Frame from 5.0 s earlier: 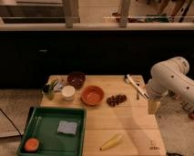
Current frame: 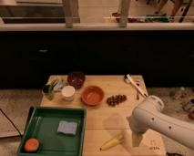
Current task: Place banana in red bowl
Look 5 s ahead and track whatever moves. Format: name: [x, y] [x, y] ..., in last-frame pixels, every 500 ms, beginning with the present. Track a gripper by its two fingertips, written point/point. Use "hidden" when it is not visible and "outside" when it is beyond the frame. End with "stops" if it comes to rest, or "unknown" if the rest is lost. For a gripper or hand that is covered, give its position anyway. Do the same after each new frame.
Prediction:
yellow banana: [112, 142] [112, 142] [112, 142] [112, 142] [112, 142] [112, 142] [112, 142] [113, 140] [114, 138] [115, 135] [116, 133]
robot's right gripper: [135, 146]/[128, 121] [132, 148]/[125, 123] [130, 149]/[124, 125] [129, 149]/[123, 126] [128, 150]/[122, 127] [125, 154]/[116, 130] [121, 154]/[111, 132] [118, 151]/[112, 137] [118, 142]/[117, 140] [122, 139]/[121, 137] [122, 133]/[121, 132]

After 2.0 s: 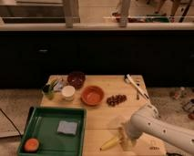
yellow banana: [112, 142] [112, 142] [112, 142] [113, 140] [114, 138] [115, 135] [116, 133] [115, 129] [113, 125] [112, 121] [110, 117]
robot's right gripper: [128, 150]/[122, 127] [125, 154]/[116, 130] [121, 154]/[111, 132] [118, 151]/[112, 137] [118, 142]/[117, 140] [122, 139]/[121, 137] [122, 133]/[121, 132] [118, 125]/[118, 124] [115, 118]/[114, 117] [112, 113]/[112, 111] [112, 108]/[111, 107]

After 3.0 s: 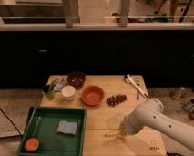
yellow banana: [116, 133] [115, 129] [113, 125] [112, 121] [110, 117] [109, 113] [107, 110] [106, 106] [104, 102] [102, 98] [101, 94]
robot's right gripper: [122, 133]/[121, 132] [118, 125]/[118, 124] [115, 118]/[114, 117] [112, 113]/[112, 111] [112, 108]/[111, 107] [112, 105]/[111, 104] [111, 102]/[111, 101] [112, 98]/[111, 97] [110, 96]/[109, 95] [107, 95]/[106, 94] [105, 94]/[105, 93]

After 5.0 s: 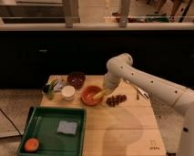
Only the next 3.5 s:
yellow banana: [101, 94] [100, 94] [99, 94] [98, 94] [97, 94] [97, 93] [96, 93] [95, 93]
robot's right gripper: [105, 94]/[105, 93] [103, 93]/[102, 92] [102, 93]/[101, 92] [101, 93]/[100, 92] [101, 93]/[100, 92] [101, 93]/[100, 92] [101, 92]/[101, 91] [101, 97]/[95, 89]

